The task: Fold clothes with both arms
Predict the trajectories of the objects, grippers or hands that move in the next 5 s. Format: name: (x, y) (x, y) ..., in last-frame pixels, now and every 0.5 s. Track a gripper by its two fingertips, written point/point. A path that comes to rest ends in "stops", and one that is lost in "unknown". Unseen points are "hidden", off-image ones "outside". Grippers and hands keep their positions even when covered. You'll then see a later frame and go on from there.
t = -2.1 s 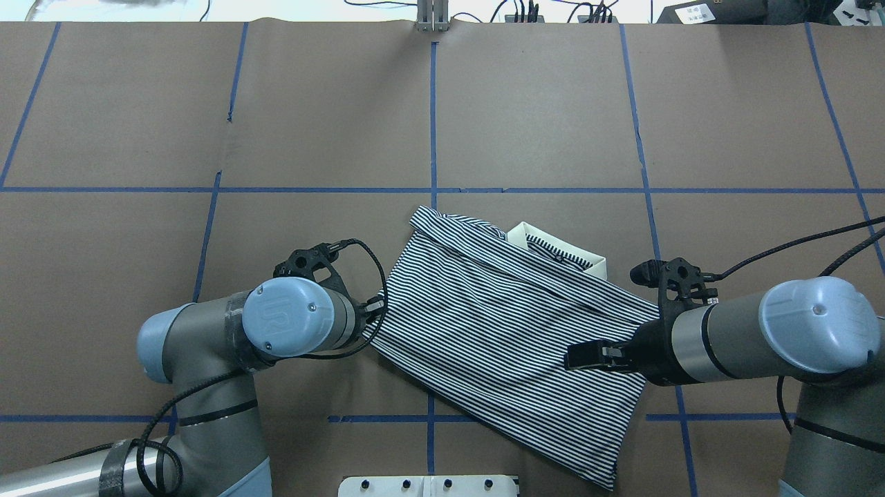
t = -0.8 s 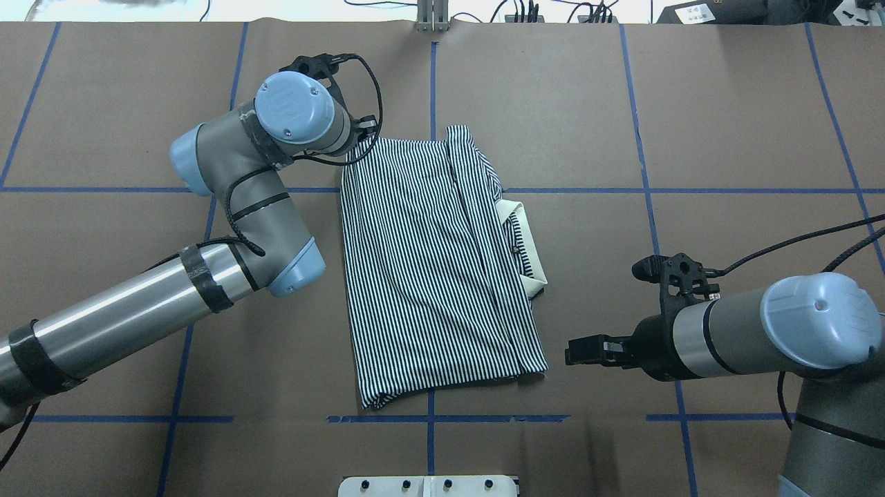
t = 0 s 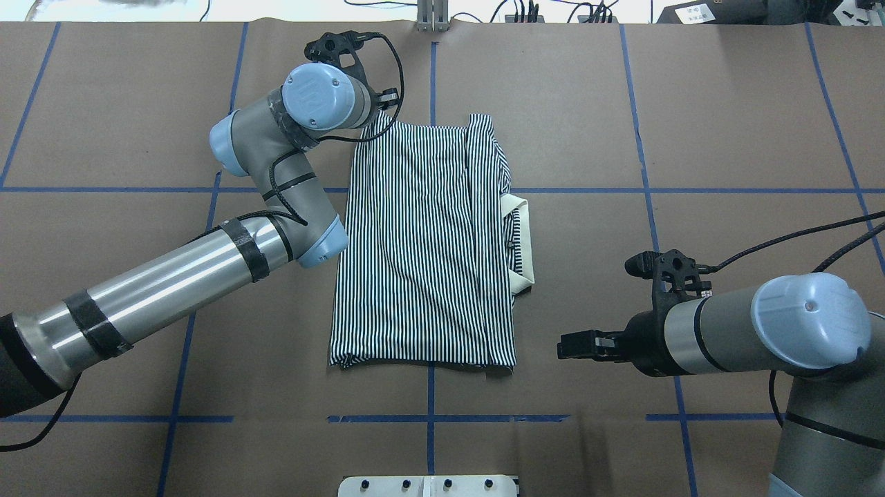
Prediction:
robot's left gripper: (369, 110)/(376, 108) (345, 97)/(387, 88) (287, 122)/(338, 115) (259, 140)/(313, 133) (258, 144)/(312, 137) stops
robot's right gripper: (560, 352)/(611, 356) (558, 344)/(609, 347) (511, 334)/(567, 330) (482, 359)/(533, 343) (490, 368)/(519, 354) (491, 360)/(515, 346) (487, 355)/(502, 346) (487, 358)/(502, 349) (487, 356)/(497, 351) (495, 346)/(495, 346) (503, 329)/(503, 329)

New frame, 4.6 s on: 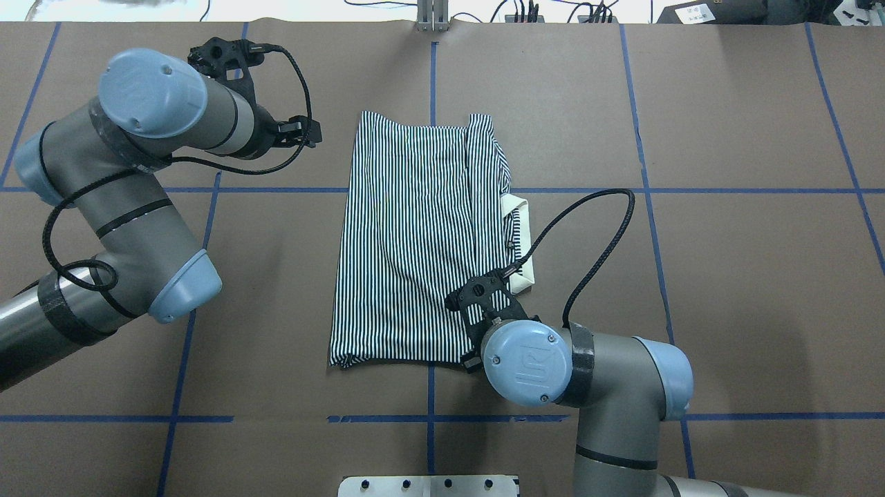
robot's right gripper: (496, 341)/(496, 341) (508, 328)/(508, 328) (528, 333)/(528, 333) (565, 342)/(565, 342) (551, 344)/(569, 339) (502, 298)/(553, 284) (489, 283)/(537, 266) (500, 288)/(547, 268) (513, 285)/(559, 264) (562, 271)/(608, 248) (539, 232)/(587, 210)

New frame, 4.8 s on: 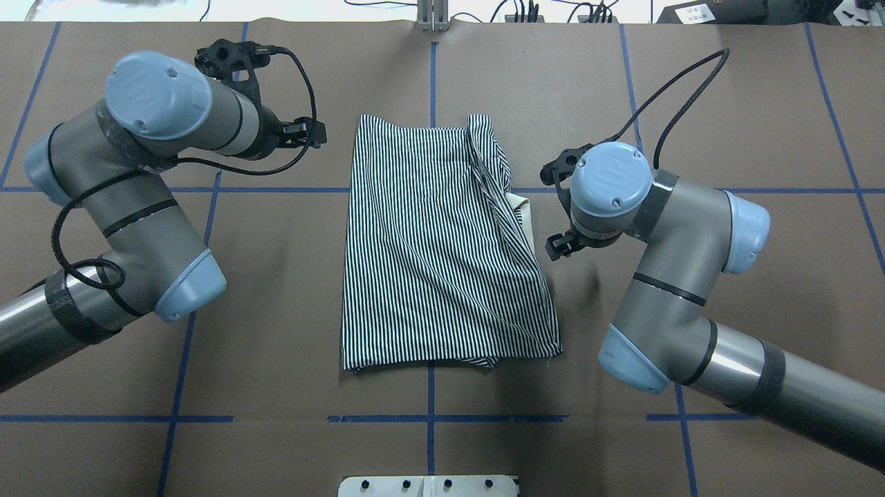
black-and-white striped shirt: (440, 248) (440, 248) (440, 248) (440, 248) (440, 248) (440, 248) (469, 237) stops
robot's left gripper: (263, 148)/(316, 142) (243, 135)/(297, 131) (223, 132)/(277, 130) (222, 133)/(275, 131) (222, 133)/(276, 131) (225, 133)/(278, 131) (227, 133)/(280, 130) (227, 132)/(281, 130) (236, 142)/(288, 137) (313, 258)/(362, 237) (355, 333)/(400, 306)
robot's right gripper: (565, 253)/(613, 230) (495, 207)/(541, 186) (475, 196)/(519, 175) (485, 202)/(528, 180) (486, 203)/(529, 181) (492, 202)/(534, 180) (546, 186)/(588, 161) (571, 168)/(613, 143) (543, 160)/(587, 140) (526, 171)/(575, 161) (539, 185)/(590, 181)

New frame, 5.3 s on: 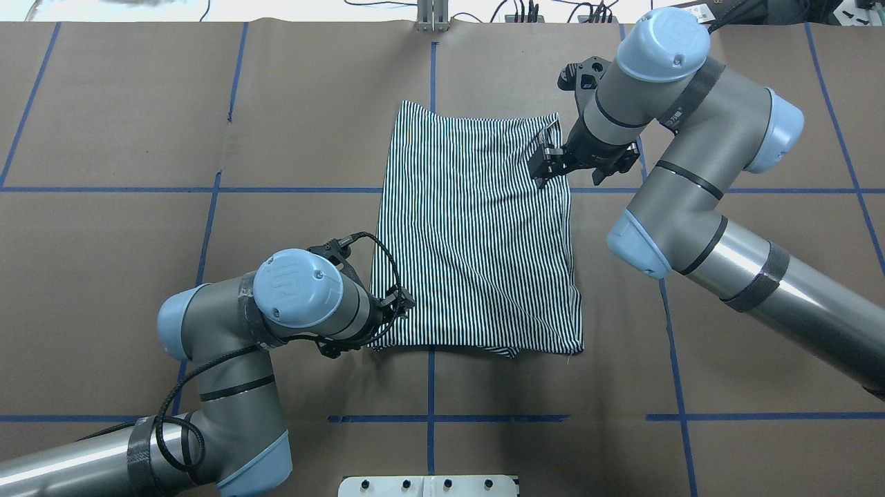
robot's left gripper: (359, 341)/(402, 314) (363, 346)/(405, 320) (368, 345)/(409, 319) (376, 337)/(399, 322) (386, 328)/(388, 327) (375, 331)/(377, 330) stops
robot's right gripper: (540, 185)/(591, 182) (541, 185)/(591, 181) (540, 185)/(591, 181) (543, 186)/(593, 182) (546, 188)/(597, 185) (533, 214)/(586, 221) (491, 284)/(541, 311) (483, 318)/(522, 357) (493, 317)/(525, 359) (496, 322)/(527, 362) (499, 327)/(526, 362)

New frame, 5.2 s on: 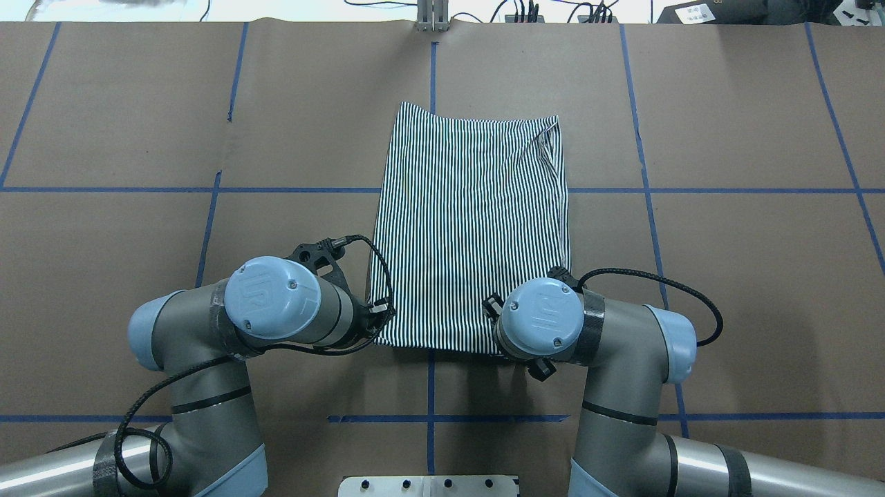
black-and-white striped shirt: (473, 235) (473, 235) (470, 237) (456, 260) (442, 284) (439, 269) (437, 254) (433, 243) (435, 226) (440, 221) (441, 220)
robot's left gripper: (372, 330)/(373, 329) (372, 330)/(373, 330) (372, 331)/(373, 331) (363, 359)/(365, 358) (345, 408)/(347, 407) (351, 355)/(353, 355) (359, 282)/(361, 281) (352, 237)/(354, 236) (317, 161)/(342, 143) (284, 143)/(327, 116) (227, 136)/(276, 116)
robot's right gripper: (499, 328)/(522, 359) (504, 334)/(511, 344) (504, 333)/(506, 335) (491, 348)/(493, 351) (483, 385)/(485, 387) (485, 337)/(487, 339) (473, 273)/(475, 275) (470, 222)/(472, 224) (471, 146)/(483, 156) (472, 92)/(514, 117) (454, 132)/(503, 137)

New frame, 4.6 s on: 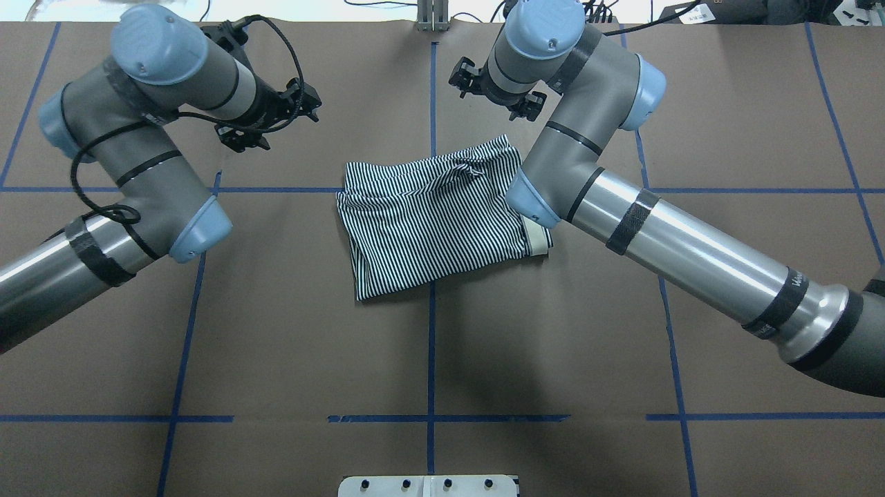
robot's left gripper: (270, 143)/(314, 118) (211, 134)/(262, 115) (192, 135)/(244, 118) (189, 135)/(241, 117) (189, 134)/(242, 116) (144, 101)/(200, 89) outside/(29, 60) outside outside outside outside
robot's right gripper: (465, 96)/(510, 117) (456, 144)/(505, 142) (470, 181)/(514, 164) (492, 162)/(534, 143) (519, 125)/(562, 106) (605, 78)/(653, 66) (786, 82)/(839, 67) outside outside outside outside

